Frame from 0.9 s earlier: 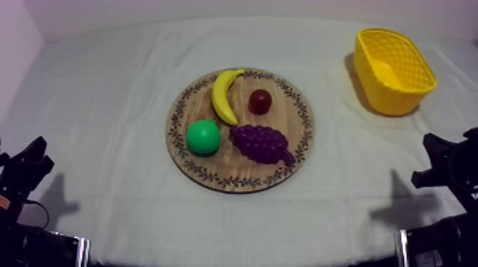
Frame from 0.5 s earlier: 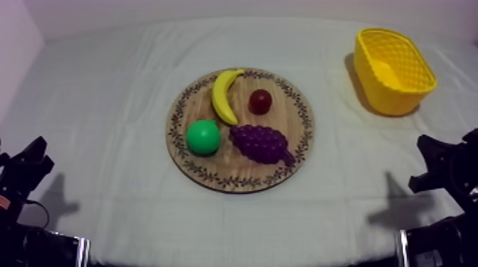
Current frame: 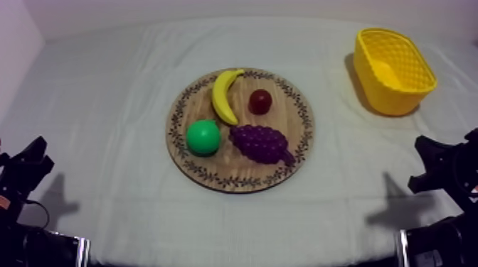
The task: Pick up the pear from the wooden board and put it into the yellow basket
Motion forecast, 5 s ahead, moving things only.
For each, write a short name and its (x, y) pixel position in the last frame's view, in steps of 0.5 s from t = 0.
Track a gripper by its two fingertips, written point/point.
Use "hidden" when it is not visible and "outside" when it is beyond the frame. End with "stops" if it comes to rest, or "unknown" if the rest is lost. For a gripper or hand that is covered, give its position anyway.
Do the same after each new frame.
green toy pear: (203, 137) (203, 137) (203, 137) (203, 137) (203, 137) (203, 137) (203, 137) (203, 137) (202, 137) (200, 137) (236, 85)
right gripper: (415, 143)/(420, 136) (420, 131)/(425, 122) (427, 83)/(430, 74) (394, 49)/(394, 38) (307, 62)/(304, 52) (236, 94)/(243, 88) (193, 109)/(242, 113) (180, 110)/(226, 115) (180, 125)/(223, 128) (180, 139)/(219, 141) (216, 90)/(255, 93)

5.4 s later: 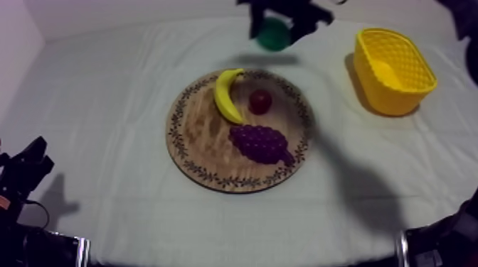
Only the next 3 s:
green toy pear: (273, 34) (369, 22) (395, 52) (390, 67) (385, 69) stops
right gripper: (252, 38)/(291, 43) (352, 21)/(382, 33) (391, 36)/(418, 52) (420, 45)/(437, 52) (452, 64)/(454, 57) (447, 120)/(451, 113) (436, 134)/(440, 127)

